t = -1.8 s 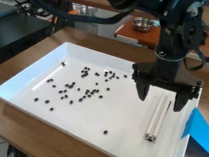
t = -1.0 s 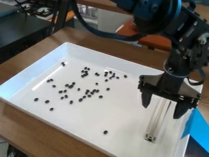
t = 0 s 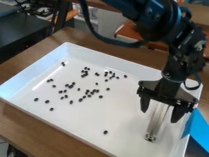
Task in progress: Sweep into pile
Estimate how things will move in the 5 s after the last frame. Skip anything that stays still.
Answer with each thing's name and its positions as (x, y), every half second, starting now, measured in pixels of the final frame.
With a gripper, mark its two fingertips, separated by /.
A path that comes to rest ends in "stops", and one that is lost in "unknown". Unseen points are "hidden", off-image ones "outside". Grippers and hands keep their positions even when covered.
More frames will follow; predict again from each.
silver aluminum bar: (158, 117) (158, 115) (158, 105) (163, 95) (157, 97) (149, 97) (138, 95) (123, 92) (91, 79) (80, 74) (101, 73)
black beans: (87, 85) (87, 85) (87, 85) (87, 85) (87, 85) (87, 85) (87, 85) (86, 85) (83, 85) stops
black robot gripper: (144, 112)/(173, 123) (147, 111)/(168, 118) (153, 103)/(167, 107) (157, 92)/(170, 95) (150, 94)/(163, 97) (142, 93)/(154, 96) (131, 92)/(142, 94) (114, 89)/(125, 91) (83, 76)/(93, 77) (72, 71)/(83, 72) (93, 72)/(104, 71)

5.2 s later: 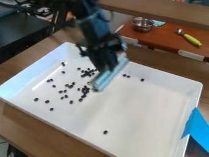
silver aluminum bar: (110, 72) (127, 96) (136, 113) (129, 117) (111, 114) (85, 100) (66, 87) (67, 81) (126, 78) (144, 94) (138, 93)
black beans: (81, 84) (81, 84) (81, 84) (81, 84) (81, 84) (78, 84) (75, 83) (71, 82) (70, 82) (70, 82) (71, 81)
black robot gripper: (102, 72)/(112, 70) (119, 92)/(131, 94) (127, 108)/(140, 110) (120, 113)/(132, 115) (101, 110)/(112, 112) (77, 97)/(87, 99) (58, 85)/(68, 87) (60, 77)/(71, 79) (118, 76)/(129, 74) (136, 90)/(149, 91) (130, 90)/(142, 91)

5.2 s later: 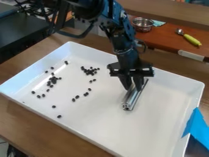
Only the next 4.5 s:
silver aluminum bar: (135, 92) (111, 86) (88, 79) (86, 79) (100, 83) (112, 88) (117, 94) (88, 89) (75, 86) (63, 83)
black beans: (72, 81) (69, 79) (66, 77) (64, 77) (64, 76) (64, 76) (65, 75) (64, 75) (61, 74) (59, 74)
black robot gripper: (127, 90)/(139, 91) (104, 83)/(115, 84) (81, 76)/(91, 77) (79, 76)/(90, 77) (92, 81)/(103, 81) (103, 86)/(115, 85) (109, 93)/(121, 92) (80, 87)/(91, 86) (67, 84)/(78, 82) (54, 80)/(66, 79)

